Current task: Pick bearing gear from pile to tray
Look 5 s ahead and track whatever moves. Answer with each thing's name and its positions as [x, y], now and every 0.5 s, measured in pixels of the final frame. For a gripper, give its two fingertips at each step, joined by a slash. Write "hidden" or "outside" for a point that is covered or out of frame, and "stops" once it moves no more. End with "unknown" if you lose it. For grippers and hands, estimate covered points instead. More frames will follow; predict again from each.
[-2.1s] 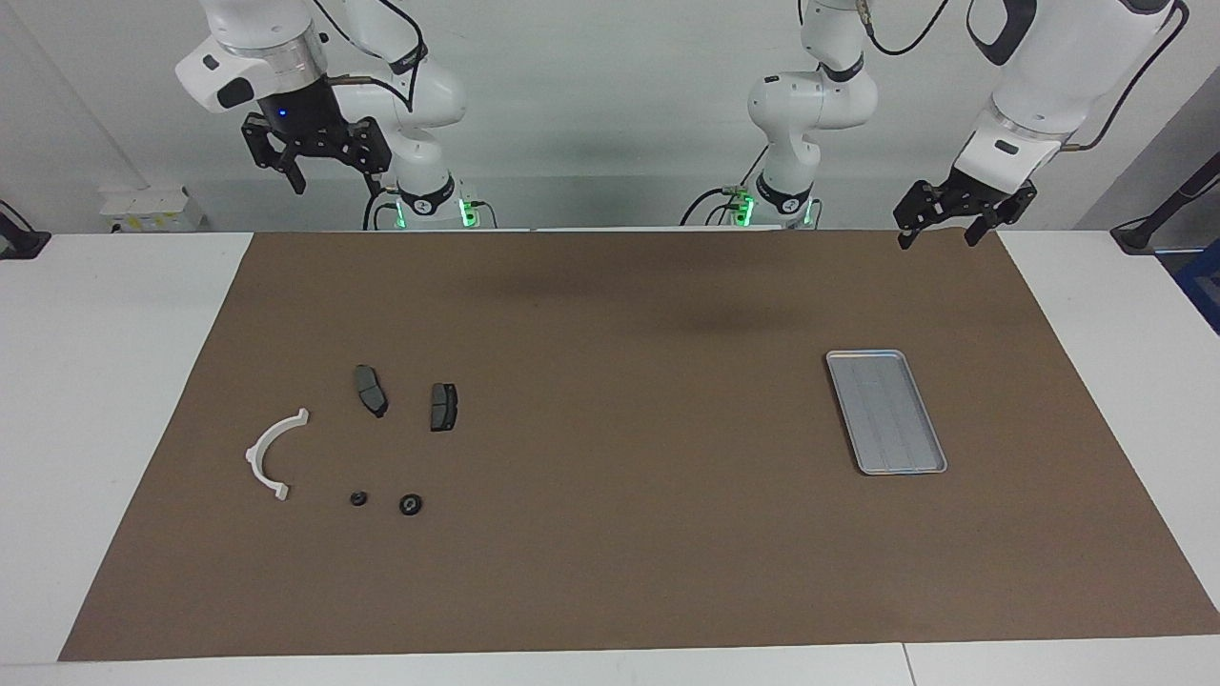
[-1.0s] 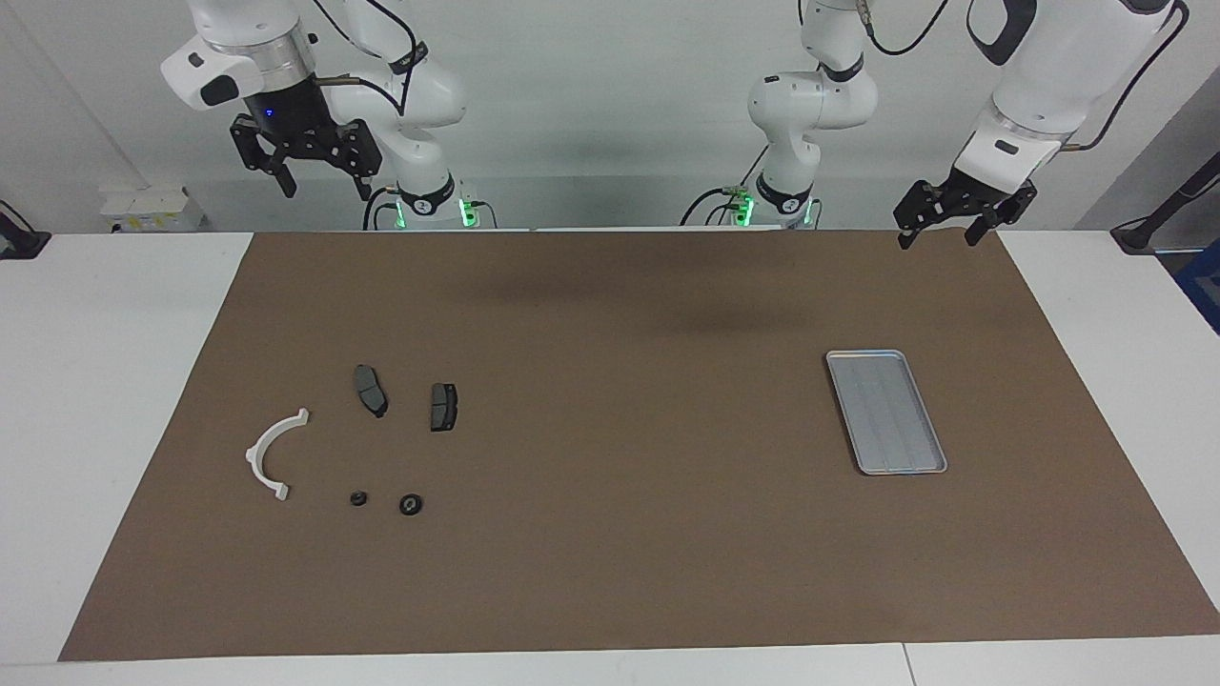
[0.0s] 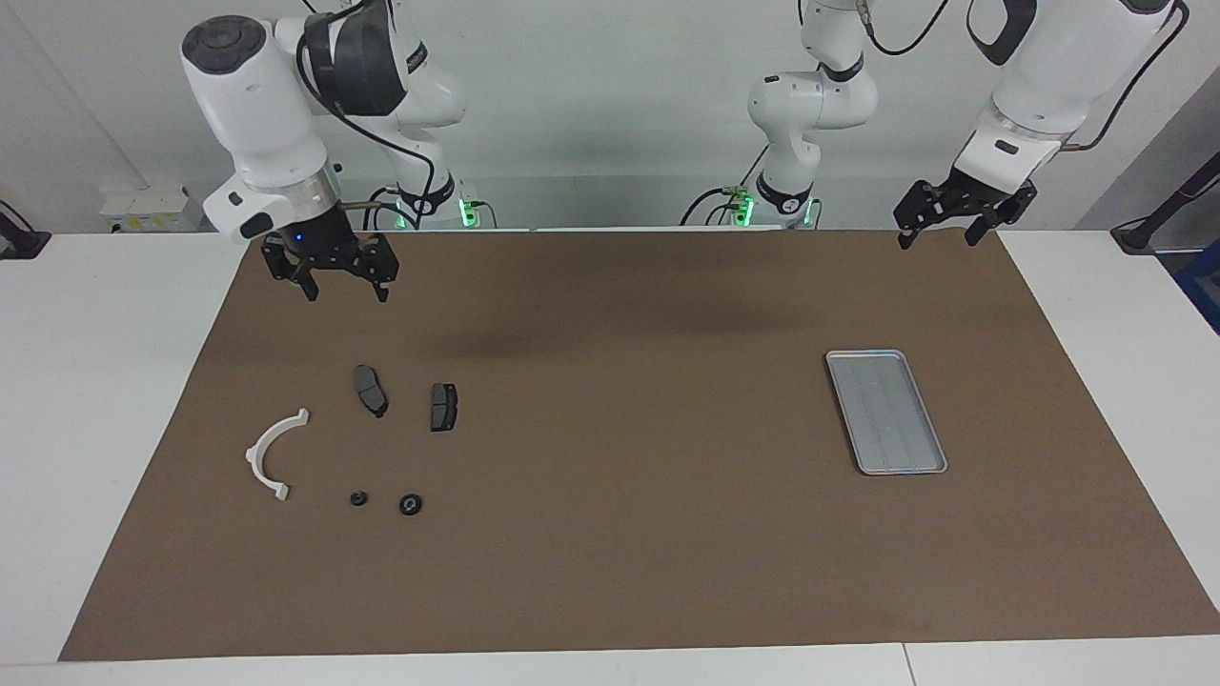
larger black bearing gear: [410, 505] [410, 505] [410, 505] [410, 505] [410, 505] [410, 505] [457, 461] [535, 389] [639, 366] [677, 383] [667, 394]
robot's right gripper: [317, 300]/[382, 301] [342, 388]/[401, 393] [367, 455]/[421, 462] [391, 488]/[441, 501] [392, 494]/[435, 508] [399, 499]/[418, 505] [394, 479]/[414, 485] [492, 382]/[513, 391] [646, 340]/[662, 353] [666, 385]/[679, 397] [657, 387]/[677, 405]

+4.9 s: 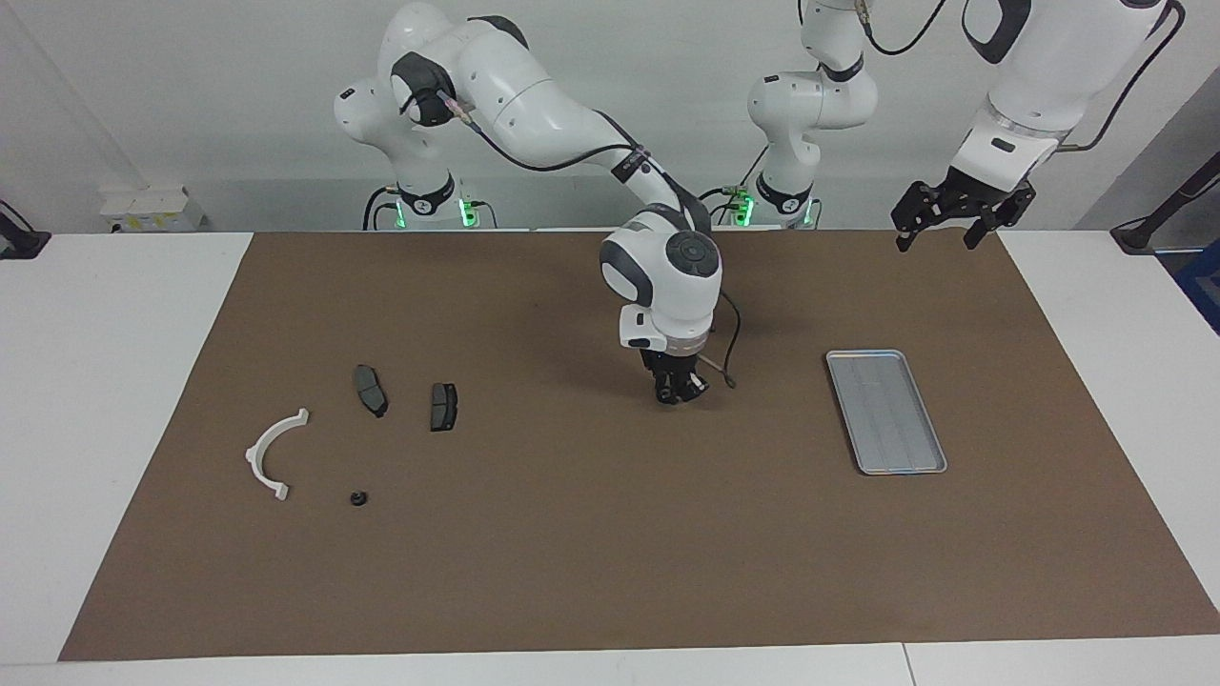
larger black bearing gear: [669, 394] [663, 394] [663, 394] [663, 394] [663, 394] [663, 394] [663, 394] [700, 393] [842, 386] [880, 378] [884, 374]
smaller black bearing gear: [358, 499] [358, 499] [358, 499] [358, 499] [358, 499] [358, 499] [358, 499] [355, 490] [344, 454] [493, 381] [616, 338]
robot's left gripper: [906, 246]/[969, 243] [900, 253]/[963, 249] [773, 303]/[833, 299] [662, 388]/[713, 381] [636, 396]/[684, 390] [631, 388]/[677, 382] [645, 397]/[679, 392] [665, 401]/[683, 398] [894, 376]/[914, 377] [887, 371]/[905, 372] [873, 376]/[891, 377]
robot's right gripper: [660, 390]/[674, 402] [612, 377]/[648, 413] [396, 407]/[449, 435] [337, 456]/[386, 479] [322, 479]/[369, 503] [332, 493]/[370, 513] [350, 502]/[361, 508] [346, 491]/[358, 497] [337, 430]/[352, 434] [489, 344]/[504, 351] [623, 346]/[634, 354]

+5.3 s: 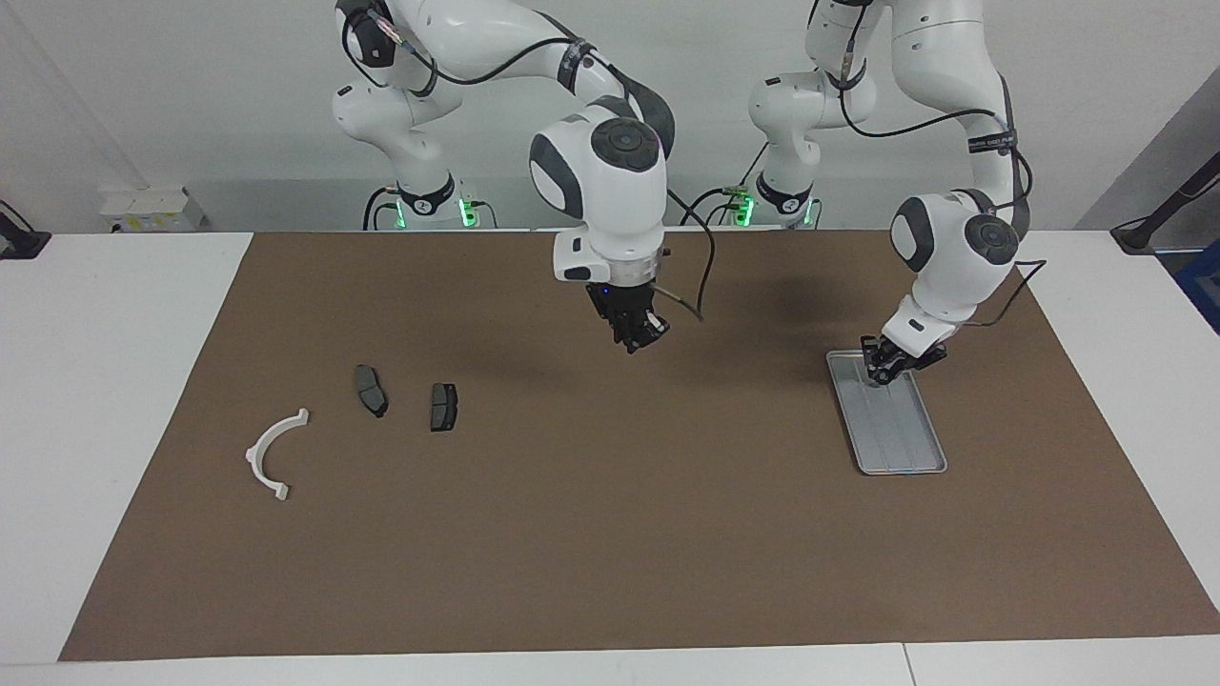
smaller black bearing gear: [631, 343] [664, 390] [663, 400] [663, 400] [663, 400] [663, 400] [664, 401] [667, 402] [766, 404] [882, 401] [907, 407]
robot's left gripper: [867, 377]/[885, 378] [864, 377]/[882, 378] [843, 380]/[894, 379] [781, 387]/[831, 379] [658, 389]/[707, 380] [651, 405]/[698, 396] [643, 402]/[680, 394] [660, 404]/[671, 401] [760, 407]/[773, 404] [901, 396]/[914, 395] [895, 408]/[907, 407]
robot's right gripper: [635, 364]/[645, 372] [658, 399]/[667, 407] [651, 397]/[670, 413] [586, 394]/[626, 425] [428, 418]/[486, 431] [337, 430]/[401, 430] [303, 373]/[372, 370] [294, 262]/[364, 260] stops

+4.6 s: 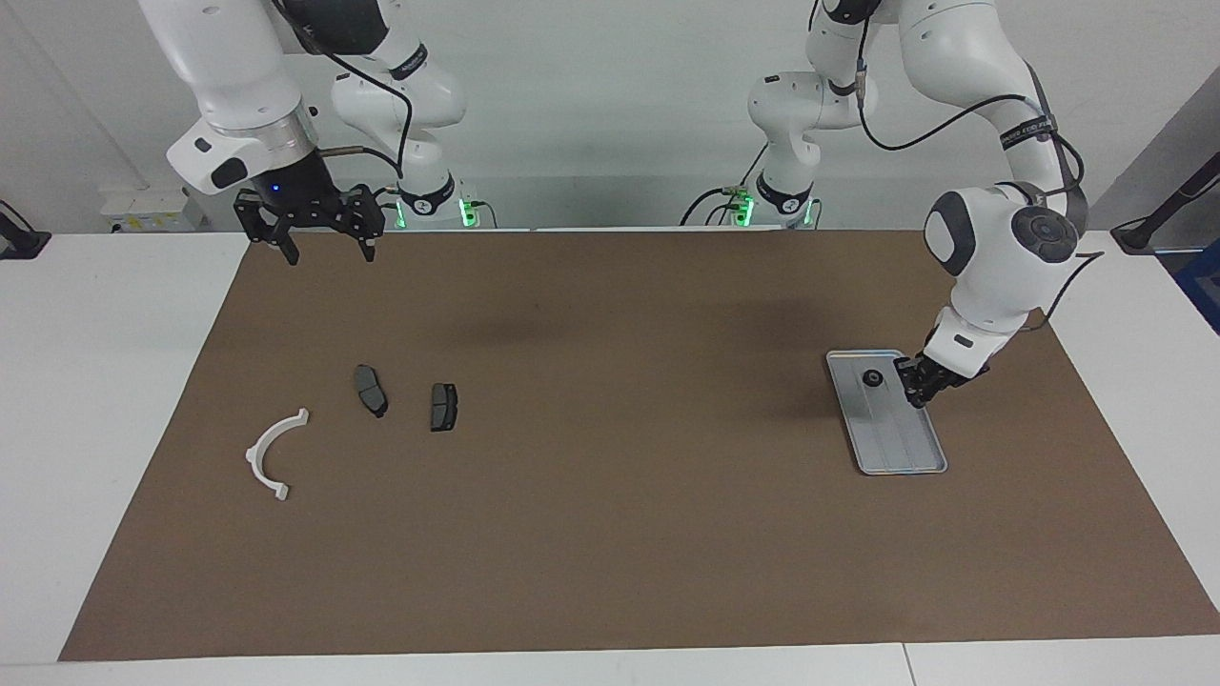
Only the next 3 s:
smaller black bearing gear: [917, 400] [902, 410] [888, 423] stops
robot's left gripper: [913, 400]/[926, 399] [892, 412]/[905, 411] [885, 420]/[897, 420] [877, 417]/[914, 415] [944, 347]/[1002, 339] [938, 278]/[997, 270] [935, 270]/[994, 263]

